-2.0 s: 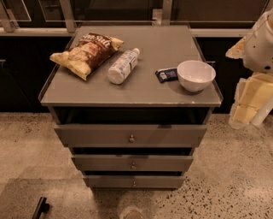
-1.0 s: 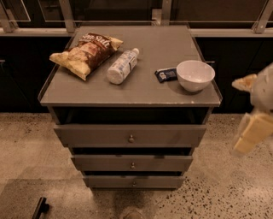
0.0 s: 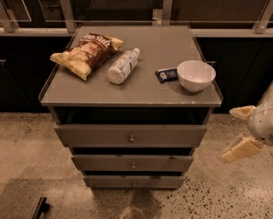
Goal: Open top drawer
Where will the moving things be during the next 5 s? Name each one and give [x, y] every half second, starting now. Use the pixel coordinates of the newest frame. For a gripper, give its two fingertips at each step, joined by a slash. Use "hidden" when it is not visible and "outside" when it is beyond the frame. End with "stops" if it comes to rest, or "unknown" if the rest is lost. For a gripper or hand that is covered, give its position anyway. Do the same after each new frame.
robot gripper: [230, 112]/[222, 160] [223, 124]/[220, 144] [221, 133]/[221, 136] [204, 141]/[204, 145] [192, 134]/[191, 137] [185, 127]/[184, 130] [182, 127]/[181, 130] [172, 120]/[172, 123] [168, 114]/[167, 117] [167, 115]/[167, 118] [167, 117]/[166, 120]

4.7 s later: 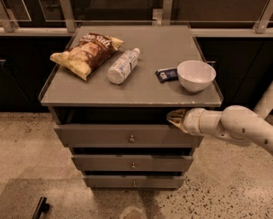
gray wooden drawer with knob: [131, 121] [131, 123] [131, 124] [131, 126] [131, 127] [131, 127] [131, 128] [131, 129] stops
robot gripper: [167, 115]/[166, 118] [167, 117]/[166, 120] [167, 118]/[167, 121] [169, 121]/[168, 124] [170, 122]/[169, 125] [170, 122]/[169, 125] [169, 123]/[168, 126] [169, 125]/[168, 127] [170, 126]/[169, 129] [171, 122]/[170, 125] [171, 122]/[170, 125]

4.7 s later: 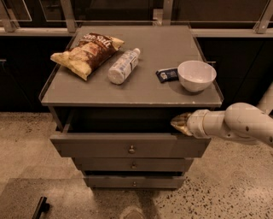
gray wooden drawer with knob: [131, 130] [131, 131] [131, 132] [131, 134] [131, 138] [131, 142] [131, 142] [131, 142] [131, 142] [131, 142] [130, 147]
robot gripper: [171, 121]/[171, 124] [171, 122]/[170, 125] [170, 124]/[169, 127] [170, 128]/[169, 131] [175, 137]/[174, 141] [176, 142]/[175, 146] [172, 136]/[171, 139] [168, 130]/[167, 133] [167, 128]/[166, 131] [166, 135]/[165, 138] [164, 144]/[164, 147]

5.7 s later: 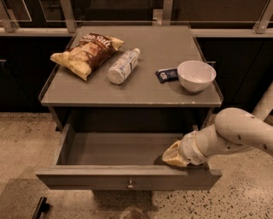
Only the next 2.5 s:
robot gripper: [163, 156]/[162, 160] [165, 159]/[164, 163] [168, 156]/[168, 160] [168, 157]/[167, 161] [172, 147]/[167, 175] [177, 136]/[167, 188]

